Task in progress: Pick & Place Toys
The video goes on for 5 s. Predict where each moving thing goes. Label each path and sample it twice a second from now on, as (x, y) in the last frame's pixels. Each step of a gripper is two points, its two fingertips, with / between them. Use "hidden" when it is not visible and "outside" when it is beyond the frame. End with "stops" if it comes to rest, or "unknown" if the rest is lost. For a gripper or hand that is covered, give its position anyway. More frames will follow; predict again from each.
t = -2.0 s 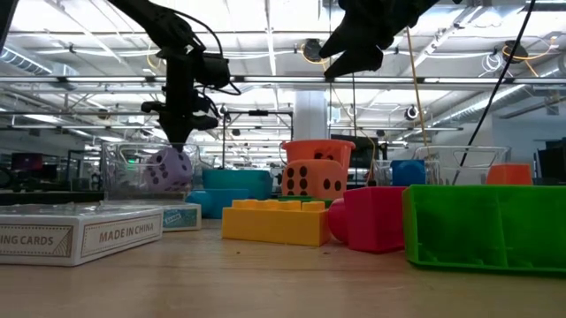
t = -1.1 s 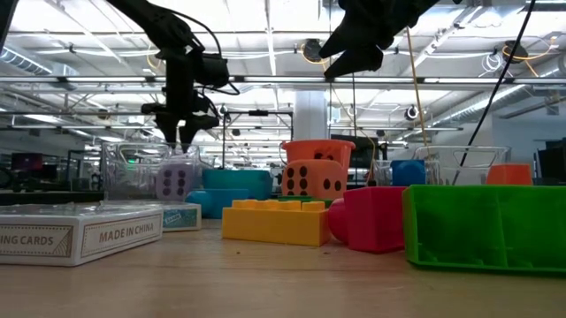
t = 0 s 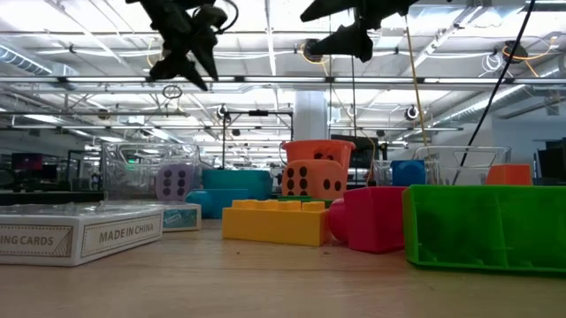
robot's left gripper: (214, 84)/(223, 73) (275, 7)/outside (290, 6)/outside outside (293, 3)/outside (286, 14)/outside (272, 14)/outside (270, 9)/outside outside outside outside
robot's right gripper: (303, 19)/(311, 52) outside/(297, 10) outside outside outside outside outside outside/(298, 9) (300, 10)/(305, 34) (299, 16)/(306, 37) (299, 21)/(307, 40)

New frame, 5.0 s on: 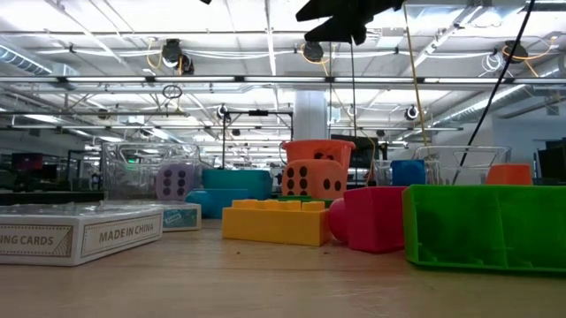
robot's left gripper: outside outside (262, 24)/(269, 12) (266, 18)/(272, 4) (266, 19)/(272, 3) (266, 18)/(272, 3) (269, 12)/outside (227, 75)/(232, 64) (211, 110)/(208, 102) (215, 150)/(208, 147) (219, 158)/(196, 159)
robot's right gripper: (299, 21)/(307, 40) outside/(297, 10) outside outside outside outside outside (353, 28)/(352, 46) (370, 35)/(364, 57) (364, 40)/(362, 64) (358, 47)/(360, 69)

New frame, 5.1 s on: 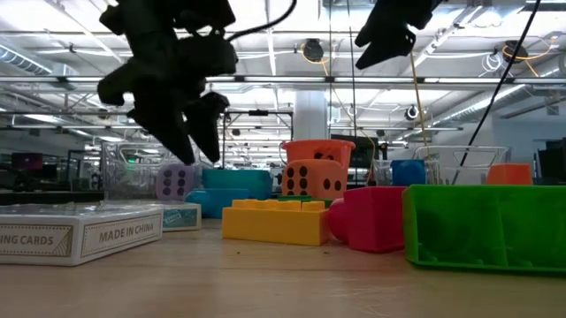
light blue toy block: (218, 204) (218, 204) (218, 204) (233, 203) (233, 203) (234, 203) (228, 203) (209, 204) (207, 202) (210, 196) (226, 180)
robot's left gripper: (219, 167)/(194, 170) (223, 173)/(197, 177) (224, 186)/(202, 193) (246, 165)/(228, 175) (238, 174)/(222, 177) (232, 183)/(219, 183) (225, 192)/(217, 186) (202, 192)/(196, 182) (174, 204)/(167, 190) (192, 196)/(187, 184) (212, 183)/(210, 178)

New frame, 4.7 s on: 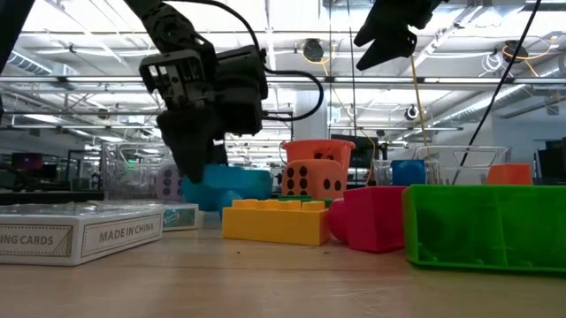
light blue toy block: (213, 188) (237, 174) (279, 109) (316, 38) (325, 26) (330, 18) (330, 17) (330, 16) (335, 6) (342, 1) (343, 0)
robot's left gripper: (199, 186)/(197, 180) (224, 174)/(223, 168) (288, 73)/(287, 65) (316, 20)/(315, 13) (324, 10)/(323, 4) (327, 6)/outside (328, 4)/outside (326, 9)/outside outside outside outside
robot's right gripper: (357, 47)/(361, 70) (357, 48)/(360, 70) (354, 42)/(358, 67) (316, 9)/(324, 51) outside/(322, 46) (329, 7)/(326, 35) (329, 8)/(327, 28) (329, 6)/(327, 27) outside/(333, 18) outside/(340, 3) outside/(341, 4)

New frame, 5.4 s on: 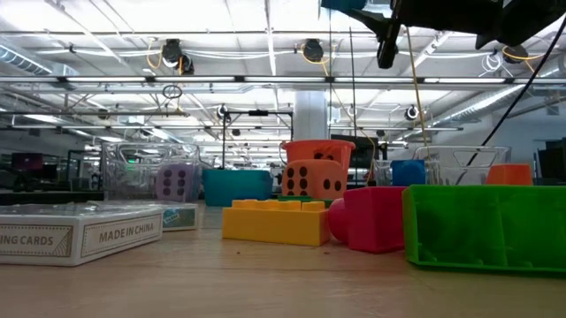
light blue toy block: (343, 0) hidden hidden (361, 19) (374, 51) (398, 110) (405, 149) (401, 170) (397, 179) stops
robot's left gripper: outside outside outside (275, 3)/(282, 4) outside outside (284, 10)/outside (281, 16)/outside stops
robot's right gripper: outside/(340, 9) outside outside/(354, 1) (348, 13)/(351, 28) (371, 57)/(380, 63) (399, 116)/(407, 117) (406, 153)/(414, 153) (398, 169)/(407, 169) (394, 177)/(403, 176) (398, 181)/(406, 181) (398, 182)/(409, 180)

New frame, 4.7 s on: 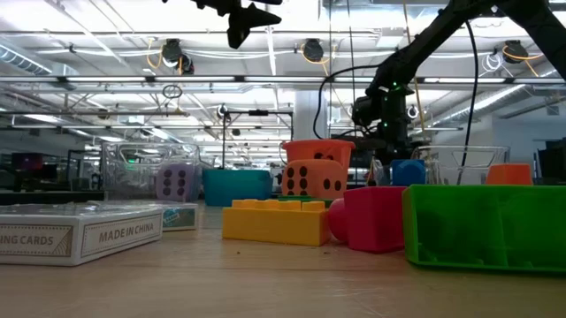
robot's left gripper: (279, 18)/(280, 1) (279, 18)/(280, 0) (284, 10)/outside (286, 4)/outside (287, 4)/outside (287, 4)/outside (287, 4)/outside (287, 4)/outside (287, 3)/outside outside outside
robot's right gripper: (397, 182)/(406, 181) (398, 182)/(408, 180) (392, 159)/(403, 159) (351, 92)/(360, 97) (329, 59)/(337, 68) (308, 24)/(316, 35) outside outside (423, 37)/(428, 49) (428, 47)/(436, 59) (467, 80)/(479, 82)

